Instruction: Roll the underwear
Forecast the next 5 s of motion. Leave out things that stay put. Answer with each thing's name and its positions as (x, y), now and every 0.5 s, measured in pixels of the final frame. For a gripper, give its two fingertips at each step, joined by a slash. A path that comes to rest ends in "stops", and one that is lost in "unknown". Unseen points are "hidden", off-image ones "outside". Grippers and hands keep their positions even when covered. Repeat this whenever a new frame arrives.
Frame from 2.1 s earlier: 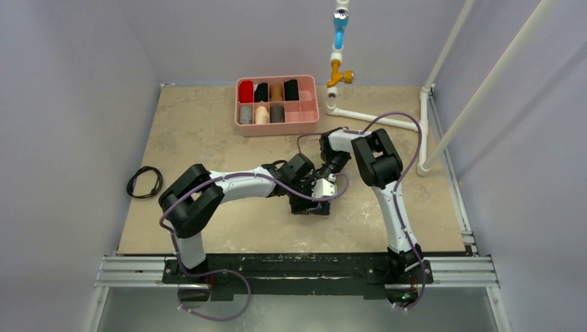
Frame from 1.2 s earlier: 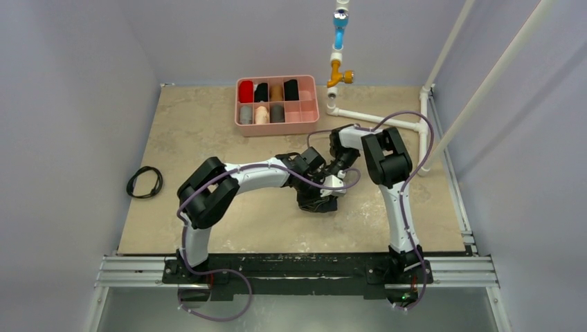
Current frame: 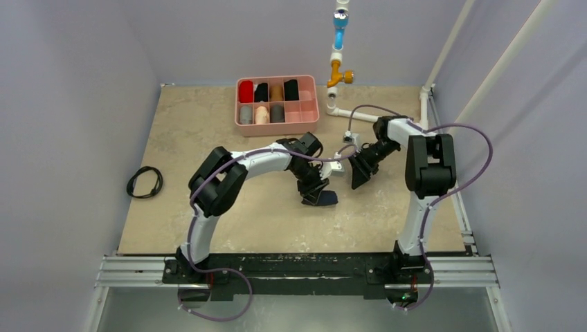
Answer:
dark navy underwear: (320, 198) (319, 193) (319, 193) (317, 193) (316, 195) (315, 197) (313, 198) (310, 198) (313, 198) (319, 185) (327, 173)
robot's left gripper: (315, 198)/(315, 203) (313, 195)/(315, 197) (313, 195)/(315, 197) (312, 197)/(314, 198) (311, 202)/(313, 202) (311, 202)/(313, 203) (310, 202)/(312, 203) (307, 200)/(313, 200) (297, 184)/(303, 185) (268, 134)/(277, 140) (259, 114)/(270, 123)
robot's right gripper: (352, 188)/(356, 183) (356, 197)/(361, 188) (341, 197)/(345, 183) (328, 200)/(331, 183) (323, 206)/(325, 189) (319, 206)/(321, 190) (319, 201)/(319, 197) (319, 202)/(320, 196) (325, 203)/(326, 197) (334, 184)/(337, 179) (337, 180)/(340, 175)

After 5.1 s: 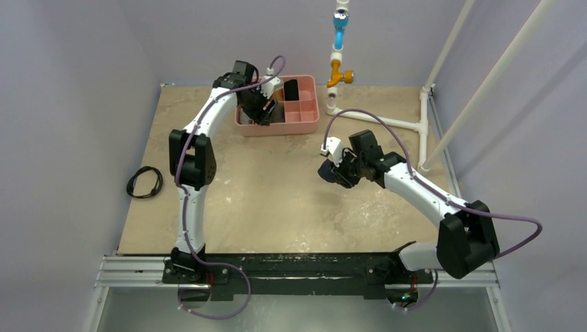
dark navy underwear: (328, 172) (329, 172) (329, 170) (329, 164) (328, 153) (323, 146) (317, 154) (312, 163) stops
pink divided organizer tray: (277, 105) (277, 105) (274, 119) (274, 138) (283, 151) (298, 170) stops
robot's left gripper: (259, 115)/(269, 124) (264, 126)/(269, 132) (270, 144)/(270, 145) (275, 172)/(276, 172) (288, 187)/(288, 188) (296, 203)/(301, 209) (294, 198)/(302, 210) (284, 183)/(293, 195) (261, 147)/(276, 157) (263, 140)/(276, 147) (259, 155)/(264, 157)
robot's right gripper: (338, 180)/(341, 175) (339, 180)/(342, 175) (340, 182)/(343, 177) (339, 172)/(342, 167) (339, 162)/(342, 157) (333, 154)/(336, 149) (322, 164)/(326, 160) (320, 173)/(324, 169) stops

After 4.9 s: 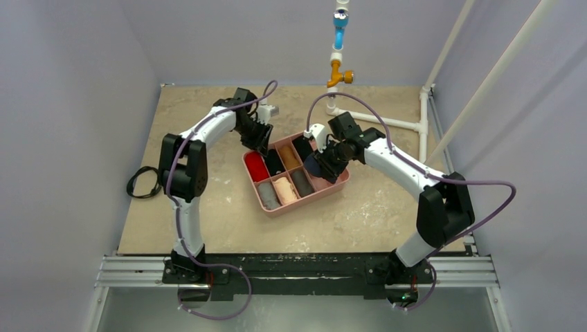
dark navy underwear: (314, 165) (307, 163) (302, 165) (308, 175) (313, 179) (317, 178) stops
pink divided organizer tray: (297, 172) (287, 178) (283, 183) (289, 182) (291, 182) (293, 182) stops
robot's left gripper: (261, 153)/(267, 155) (246, 170)/(253, 171) (245, 176)/(252, 176) (250, 178)/(259, 177) (251, 179)/(260, 179) (255, 181)/(264, 180) (257, 180)/(265, 180) (256, 181)/(265, 180) (257, 181)/(266, 180) (254, 171)/(263, 171) (251, 162)/(262, 162)
robot's right gripper: (324, 175)/(327, 171) (317, 173)/(320, 169) (312, 172)/(315, 167) (317, 184)/(320, 180) (320, 185)/(324, 181) (324, 187)/(327, 182) (323, 187)/(326, 182) (317, 184)/(325, 172) (318, 177)/(328, 165) (332, 154)/(348, 139) (349, 155)/(373, 139)

